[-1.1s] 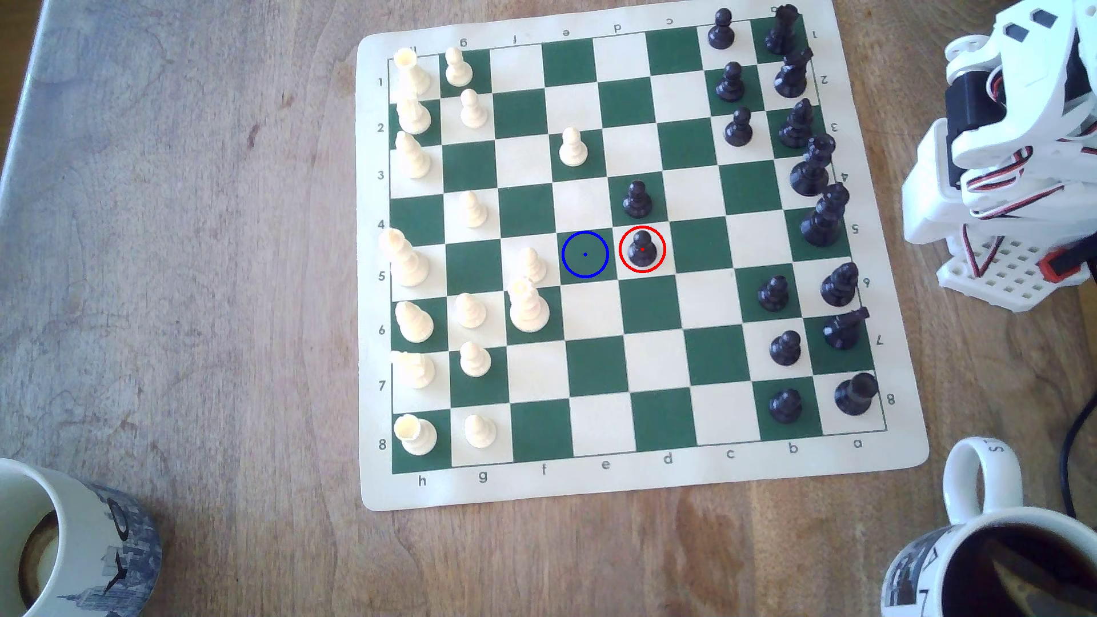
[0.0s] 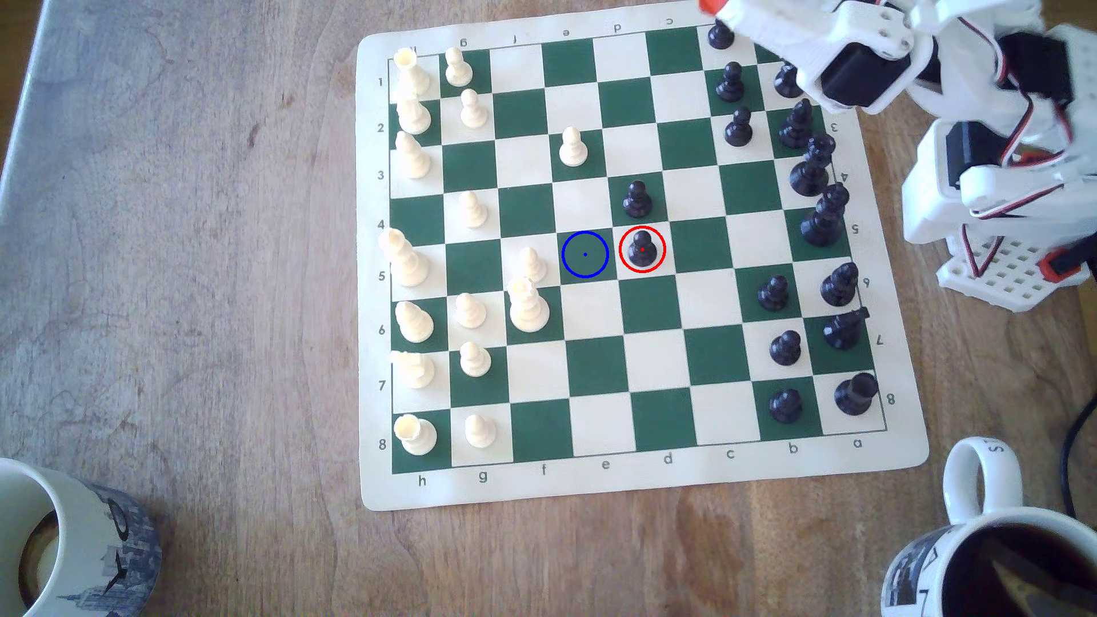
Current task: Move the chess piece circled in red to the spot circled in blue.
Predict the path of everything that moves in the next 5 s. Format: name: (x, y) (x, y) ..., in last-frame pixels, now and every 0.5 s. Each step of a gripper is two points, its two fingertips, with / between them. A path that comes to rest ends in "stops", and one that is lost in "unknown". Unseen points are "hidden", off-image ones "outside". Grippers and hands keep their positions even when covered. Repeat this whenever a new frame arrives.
gripper: outside (634, 86)/(634, 92) (655, 141)/(655, 169) (669, 180)/(670, 214) (637, 206)/(641, 242) (623, 216)/(626, 247) (633, 231)/(636, 259) (625, 234)/(628, 260) (631, 238)/(635, 262) (632, 238)/(634, 254) (643, 233)/(644, 243)

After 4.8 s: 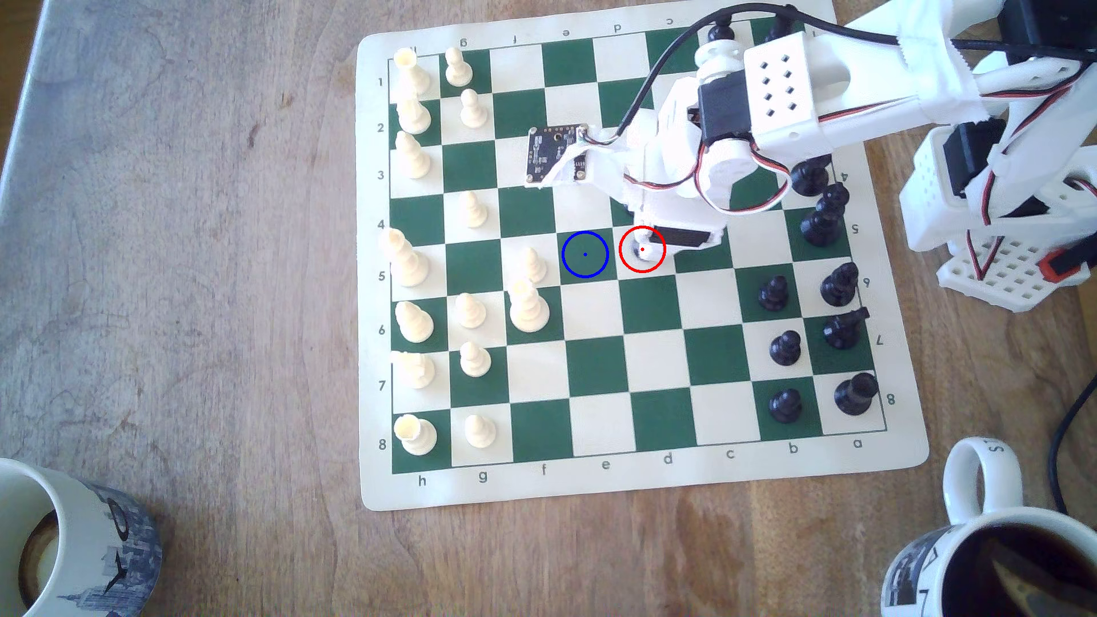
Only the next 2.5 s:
black chess pawn: (641, 249) (626, 240) hidden hidden hidden (586, 254)
gripper: (641, 237)/(642, 248) (609, 229)/(610, 240) (578, 241)/(579, 252) (579, 247)/(580, 257) (577, 248)/(580, 272) (599, 233)/(603, 266)

